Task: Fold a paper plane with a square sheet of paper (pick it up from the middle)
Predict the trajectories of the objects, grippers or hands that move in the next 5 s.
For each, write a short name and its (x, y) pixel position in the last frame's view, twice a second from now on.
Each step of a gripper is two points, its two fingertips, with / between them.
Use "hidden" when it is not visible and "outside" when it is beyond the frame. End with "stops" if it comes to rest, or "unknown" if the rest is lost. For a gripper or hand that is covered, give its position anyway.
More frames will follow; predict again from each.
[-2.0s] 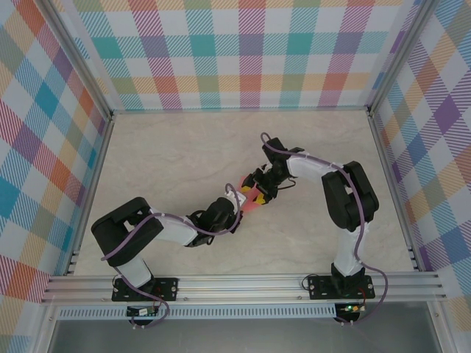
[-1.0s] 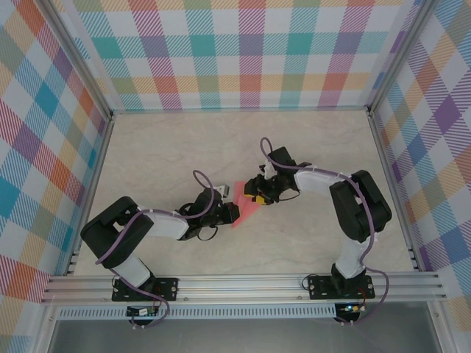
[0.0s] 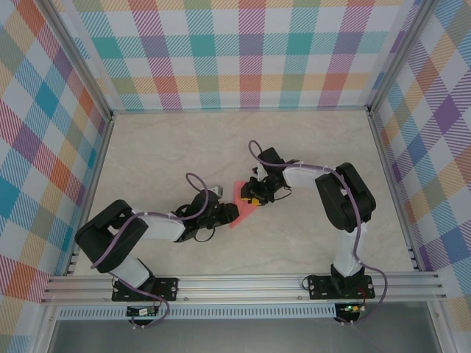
robot's left gripper: (231, 212)/(237, 210) (226, 207)/(231, 205) (237, 206)/(238, 206) (237, 208)/(237, 208) (237, 209)/(237, 209) (237, 205)/(237, 205) (237, 204)/(237, 204) (237, 207)/(237, 207) stops

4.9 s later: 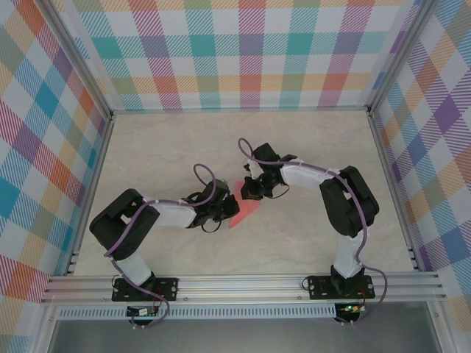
robot's left gripper: (236, 208)/(236, 208) (236, 208)/(236, 208) (237, 209)/(237, 209) (237, 209)/(237, 209) (237, 209)/(237, 209) (237, 208)/(237, 208) (236, 209)/(236, 209) (239, 208)/(239, 208) (236, 218)/(237, 217) (234, 220)/(235, 220) (233, 222)/(234, 222)
robot's right gripper: (243, 199)/(243, 199) (243, 203)/(243, 203) (254, 186)/(254, 186) (242, 192)/(242, 192) (256, 180)/(256, 180) (255, 173)/(255, 173) (242, 199)/(242, 199) stops

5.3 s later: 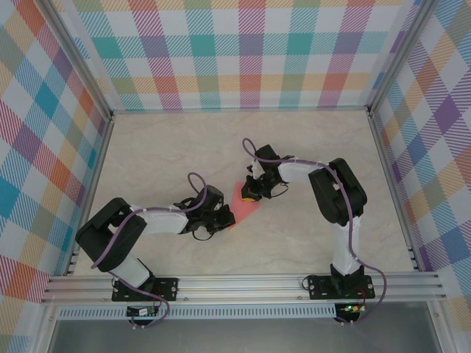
robot's left gripper: (233, 223)/(234, 223) (232, 226)/(232, 226) (228, 233)/(228, 233) (231, 216)/(231, 216) (232, 221)/(232, 221) (232, 222)/(232, 222) (232, 223)/(232, 223) (232, 224)/(232, 224) (232, 224)/(232, 224) (229, 207)/(240, 204) (216, 208)/(234, 201)
robot's right gripper: (243, 199)/(243, 199) (243, 199)/(243, 199) (243, 199)/(243, 199) (243, 199)/(243, 199) (243, 199)/(243, 199) (240, 200)/(240, 200) (236, 212)/(236, 212) (249, 194)/(249, 194) (270, 170)/(270, 170) (254, 186)/(262, 192) (242, 198)/(250, 203)

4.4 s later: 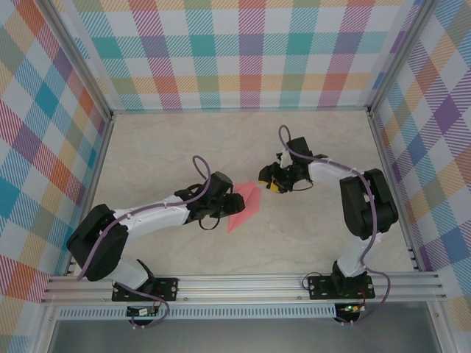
pink folded paper: (244, 202) (243, 203) (243, 203) (243, 202) (244, 172) (244, 167) (242, 169) (236, 170) (229, 172) (218, 176) (203, 181)
robot's left gripper: (230, 208)/(241, 205) (218, 208)/(235, 201) (204, 206)/(227, 195) (202, 211)/(223, 198) (221, 200)/(235, 185) (233, 185)/(240, 174) (231, 182)/(235, 173) (233, 178)/(235, 174) (233, 179)/(233, 179) (204, 176)/(204, 176) (206, 188)/(208, 189)
robot's right gripper: (258, 181)/(266, 187) (243, 197)/(251, 202) (238, 200)/(243, 203) (238, 201)/(238, 202) (243, 169)/(243, 169) (241, 166)/(241, 167) (241, 167)/(241, 168) (241, 167)/(241, 168) (242, 166)/(247, 174) (262, 168)/(277, 177) (284, 172)/(301, 181)

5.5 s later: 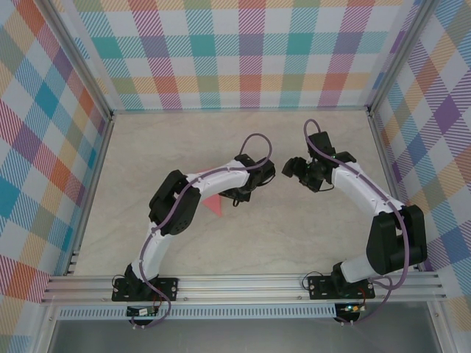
pink folded paper: (208, 188) (208, 188) (208, 189) (209, 192) (214, 196) (220, 199) (224, 201) stops
robot's left gripper: (224, 192)/(232, 195) (203, 175)/(226, 170) (153, 199)/(177, 186) (151, 207)/(173, 191) (162, 210)/(182, 194) (179, 216)/(197, 199) (194, 215)/(209, 198) (209, 215)/(219, 201) (214, 213)/(221, 204) (215, 212)/(222, 203) (222, 204)/(223, 201)
robot's right gripper: (287, 173)/(303, 183) (264, 182)/(281, 189) (207, 200)/(223, 201) (203, 202)/(217, 202) (224, 216)/(236, 212) (221, 200)/(231, 200) (223, 205)/(233, 207) (228, 203)/(236, 206) stops

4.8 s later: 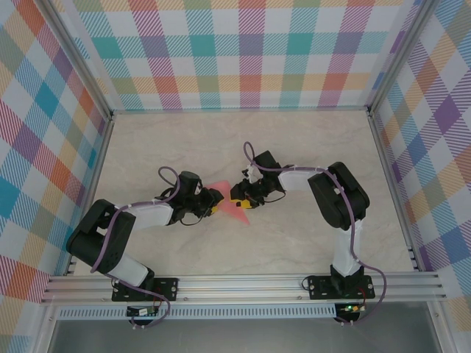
robot's left gripper: (220, 205)/(224, 200) (224, 201)/(225, 201) (225, 199)/(225, 199) (225, 199)/(225, 199) (225, 199)/(225, 199) (225, 199)/(225, 199) (209, 196)/(219, 186) (194, 199)/(204, 188) (205, 205)/(214, 196) (211, 207)/(218, 200) (218, 206)/(223, 202)
robot's right gripper: (230, 200)/(238, 204) (236, 195)/(246, 197) (232, 212)/(242, 201) (227, 214)/(232, 204) (226, 209)/(229, 202) (228, 204)/(230, 201) (231, 203)/(231, 203) stops

